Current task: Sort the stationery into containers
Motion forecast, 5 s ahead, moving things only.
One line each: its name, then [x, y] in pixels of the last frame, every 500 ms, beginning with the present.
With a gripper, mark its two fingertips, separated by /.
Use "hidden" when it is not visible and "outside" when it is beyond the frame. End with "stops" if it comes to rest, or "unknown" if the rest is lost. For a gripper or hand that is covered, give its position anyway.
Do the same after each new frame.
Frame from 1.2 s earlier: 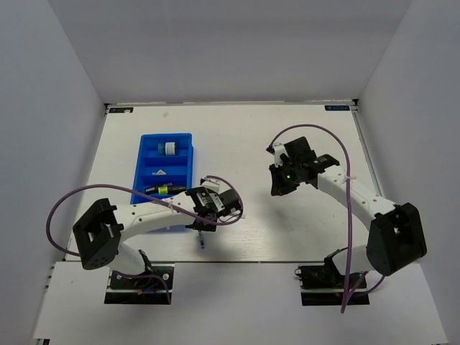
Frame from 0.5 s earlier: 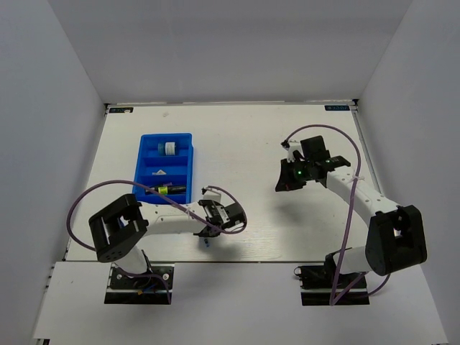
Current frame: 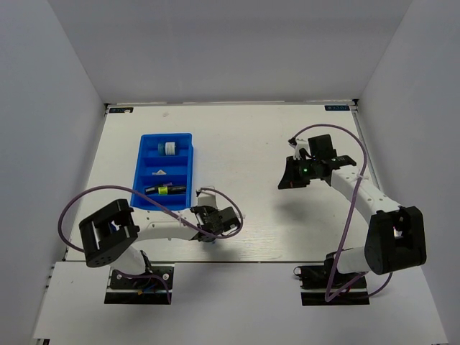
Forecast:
blue pen: [206, 230] hidden hidden [167, 198] [168, 197] [170, 199] [171, 211] stops
green and white pen: hidden hidden [240, 209] [240, 209] [240, 209] [240, 209] [240, 209] [240, 209] [243, 207] [238, 205] [200, 188]
robot's left gripper: [206, 228]/[209, 228] [221, 222]/[222, 222] [198, 210]/[200, 210] [162, 197]/[164, 198] [166, 203]/[167, 204] [167, 201]/[167, 202] [156, 192]/[170, 208] [146, 172]/[168, 178] [139, 183]/[163, 183] [143, 188]/[166, 187] [151, 169]/[171, 168]
robot's right gripper: [279, 187]/[279, 187] [280, 186]/[280, 186] [279, 186]/[280, 186] [279, 186]/[280, 186] [279, 185]/[281, 185] [279, 184]/[283, 184] [274, 190]/[281, 189] [248, 195]/[252, 190] [241, 207]/[245, 200] [240, 205]/[240, 205] [208, 175]/[208, 175]

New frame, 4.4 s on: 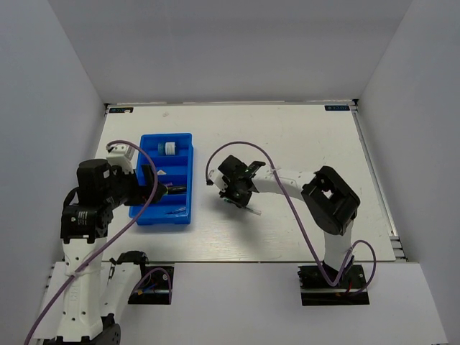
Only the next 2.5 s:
green and white pen: [242, 206] [204, 190] [170, 181] [166, 197] hidden hidden
robot's left gripper: [142, 188]/[165, 187] [151, 173]/[171, 173] [155, 157]/[173, 160] [157, 160]/[174, 162] [156, 163]/[174, 164] [159, 166]/[177, 169]
robot's right gripper: [240, 205]/[240, 205] [223, 187]/[223, 187] [160, 178]/[160, 178] [157, 193]/[157, 191] [163, 197]/[163, 197] [218, 158]/[226, 150]

